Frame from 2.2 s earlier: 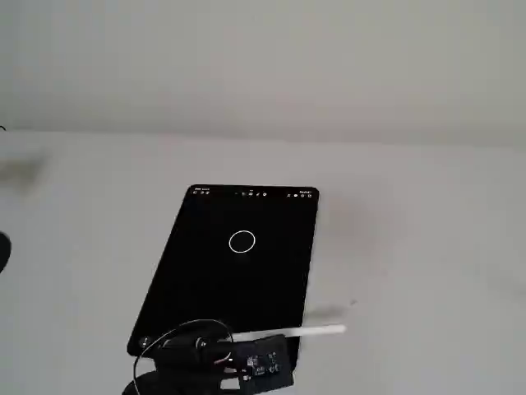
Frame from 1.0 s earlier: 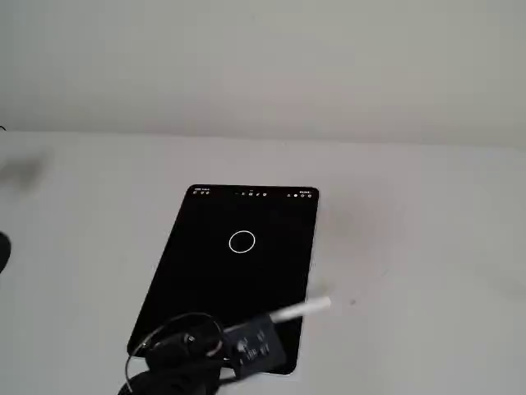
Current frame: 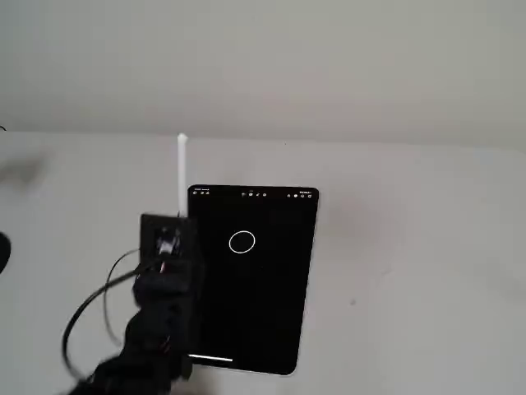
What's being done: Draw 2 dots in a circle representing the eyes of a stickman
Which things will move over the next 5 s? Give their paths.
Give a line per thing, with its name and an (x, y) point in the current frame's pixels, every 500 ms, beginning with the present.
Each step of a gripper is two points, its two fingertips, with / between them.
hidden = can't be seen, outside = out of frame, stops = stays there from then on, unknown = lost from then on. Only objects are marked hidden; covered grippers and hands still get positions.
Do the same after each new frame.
white stylus: (182, 195) (217, 183) (230, 183) (235, 183) (236, 187) (238, 191) (250, 185) (263, 170) (259, 176) (250, 188) (250, 193)
black gripper: (187, 234)/(178, 234) (222, 220)/(213, 220) (234, 218)/(226, 218) (239, 217)/(230, 217) (241, 220)/(232, 220) (242, 224)/(234, 224) (248, 219)/(240, 217) (258, 205)/(250, 203) (255, 211)/(247, 209) (250, 222)/(242, 221) (251, 226)/(242, 225)

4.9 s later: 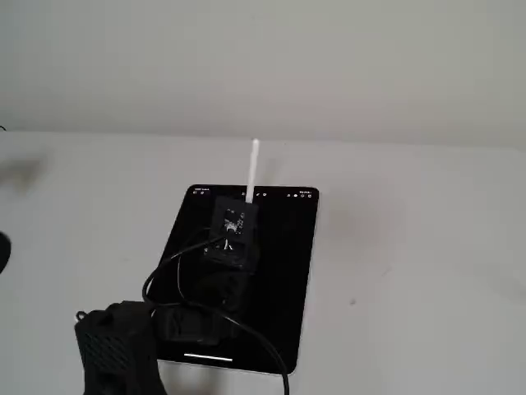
white stylus: (250, 193) (250, 193) (250, 189) (251, 189) (250, 189) (249, 191) (264, 169) (275, 190) (266, 272) (262, 333) (269, 361)
black gripper: (251, 226)/(242, 225) (251, 226)/(242, 225) (251, 223)/(242, 222) (251, 223)/(243, 222) (251, 223)/(243, 222) (251, 225)/(243, 224) (253, 204)/(246, 201) (238, 218)/(233, 211) (213, 284)/(211, 275) (208, 341)/(207, 332) (214, 364)/(214, 355)

